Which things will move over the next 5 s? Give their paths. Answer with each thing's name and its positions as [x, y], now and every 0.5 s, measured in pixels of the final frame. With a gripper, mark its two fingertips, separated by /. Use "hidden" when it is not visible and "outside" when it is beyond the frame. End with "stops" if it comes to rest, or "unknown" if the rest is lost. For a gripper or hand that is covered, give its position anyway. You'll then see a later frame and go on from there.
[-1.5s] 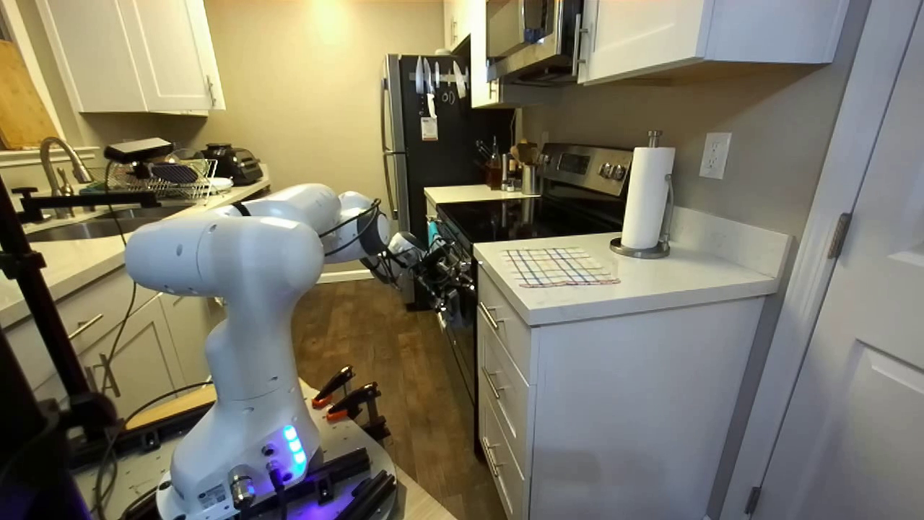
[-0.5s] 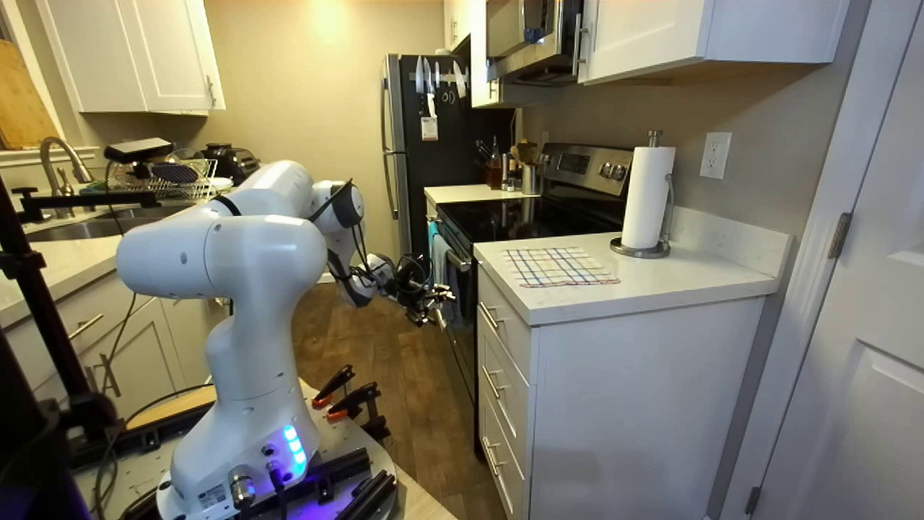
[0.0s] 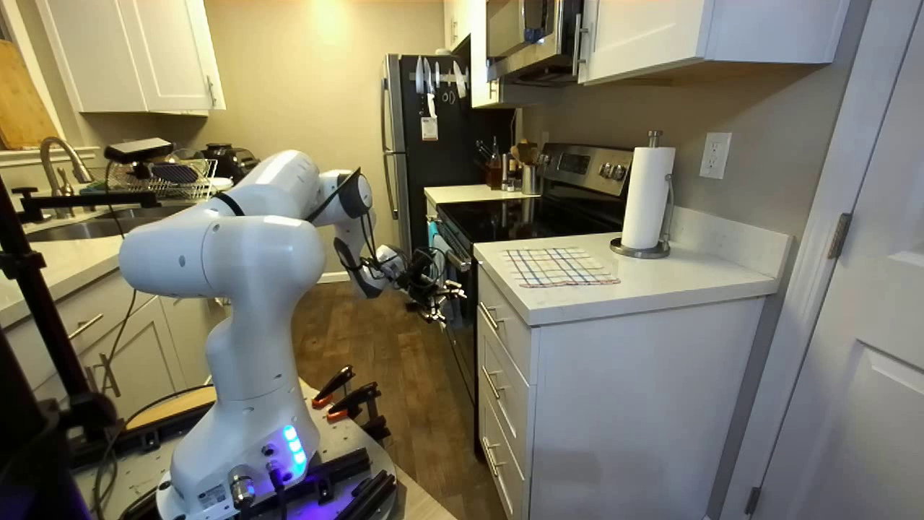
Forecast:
gripper: [468, 300]/[448, 320] [480, 305]/[456, 321] [469, 304]/[445, 322] [459, 304]/[437, 323] [471, 297]/[452, 319] [481, 297]/[463, 319] [482, 300]/[464, 322] [482, 300]/[464, 322] [488, 300]/[471, 322] [493, 309]/[473, 330] [492, 309]/[472, 330]

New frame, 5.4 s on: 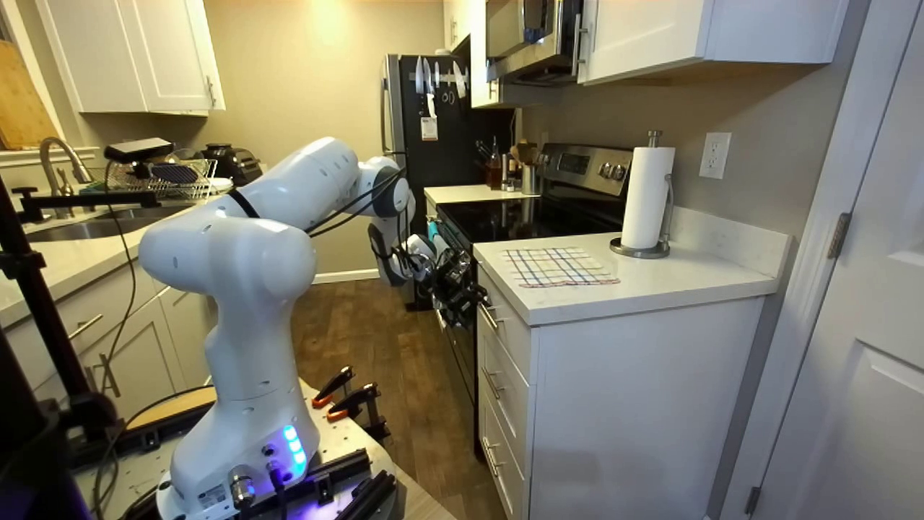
white drawer with cutlery tray: [505, 321] [505, 321] [505, 321] [503, 321] [499, 321] [486, 324] [468, 327] stops
gripper: [491, 309]/[471, 329] [491, 309]/[469, 329] [490, 309]/[469, 328] [488, 309]/[467, 329] [482, 310]/[459, 329] [445, 314]/[419, 330] [394, 319]/[366, 334] stops

